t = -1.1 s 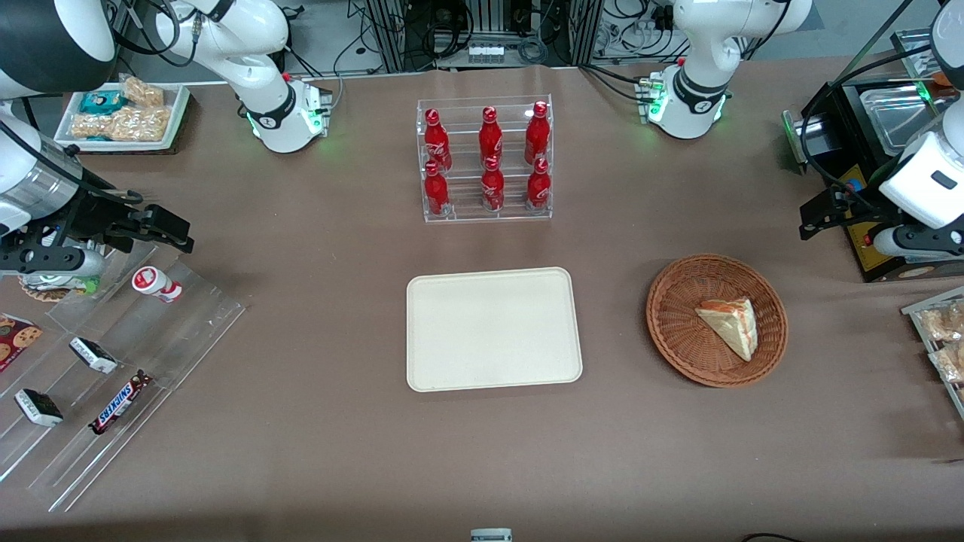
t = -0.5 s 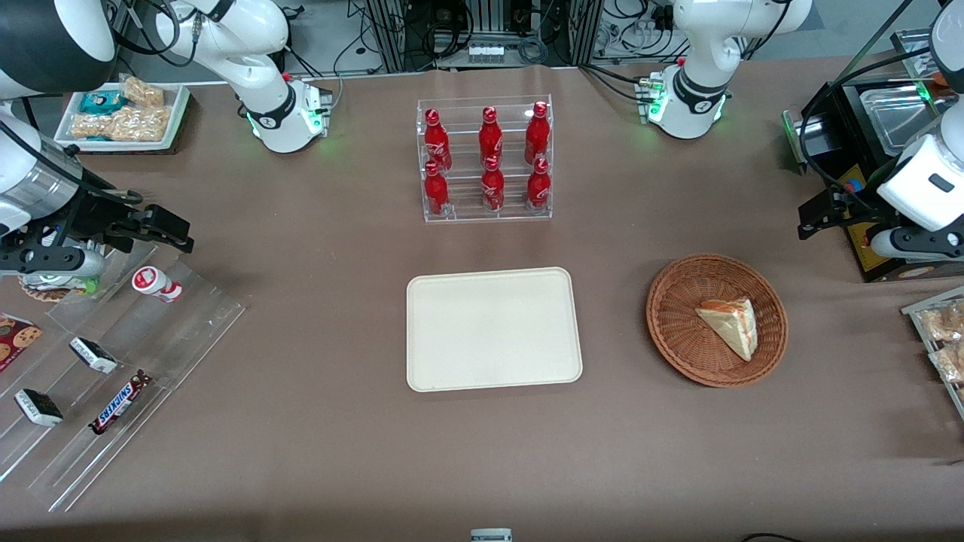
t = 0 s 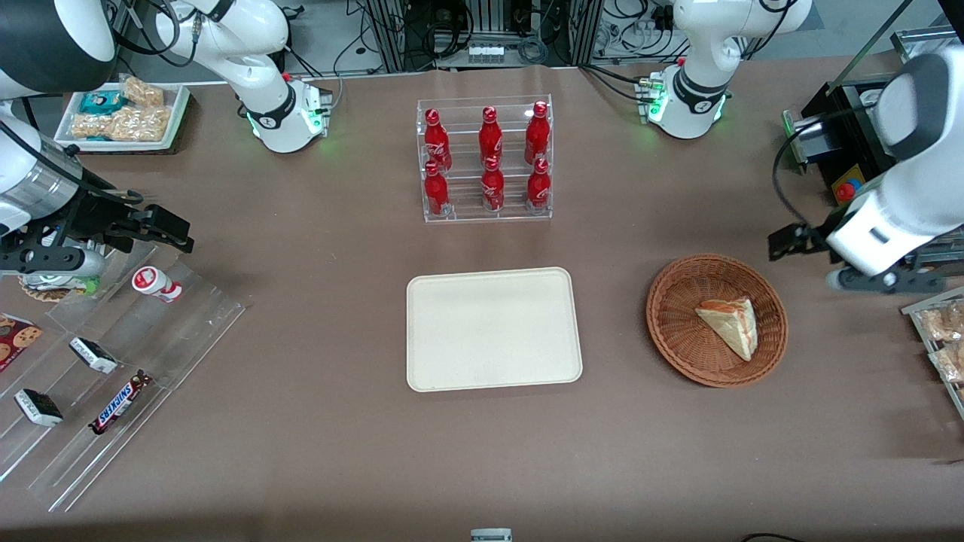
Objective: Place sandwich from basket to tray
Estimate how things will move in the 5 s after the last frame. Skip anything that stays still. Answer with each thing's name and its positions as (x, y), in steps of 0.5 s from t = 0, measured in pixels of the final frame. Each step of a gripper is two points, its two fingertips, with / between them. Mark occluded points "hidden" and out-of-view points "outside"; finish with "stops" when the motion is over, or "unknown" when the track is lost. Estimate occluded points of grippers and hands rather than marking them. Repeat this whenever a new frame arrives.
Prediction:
triangular sandwich: (731, 325) (731, 325) (731, 325) (731, 325) (670, 330) (608, 336) (538, 337) (508, 331) (497, 329) stops
gripper: (774, 254)/(831, 256) (738, 283)/(785, 281) (738, 311)/(767, 284) (733, 323)/(753, 295) (741, 318)/(749, 309) (655, 323)/(661, 320) (538, 317)/(544, 315) (500, 311)/(507, 310) (484, 316)/(507, 312) (535, 315)/(582, 299) (668, 315)/(717, 300)

